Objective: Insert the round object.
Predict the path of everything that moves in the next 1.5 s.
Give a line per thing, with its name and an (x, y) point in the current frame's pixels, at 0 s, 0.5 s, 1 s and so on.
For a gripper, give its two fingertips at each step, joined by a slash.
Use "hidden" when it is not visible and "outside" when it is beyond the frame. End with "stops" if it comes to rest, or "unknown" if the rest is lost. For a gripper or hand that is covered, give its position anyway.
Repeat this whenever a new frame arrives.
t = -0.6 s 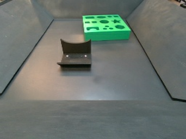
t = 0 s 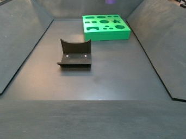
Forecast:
purple cylinder: (111, 0) (107, 5) (105, 12) (105, 17)
robot gripper: outside (100, 6)/(111, 6) (100, 10)/(111, 9) (99, 16)/(110, 15)

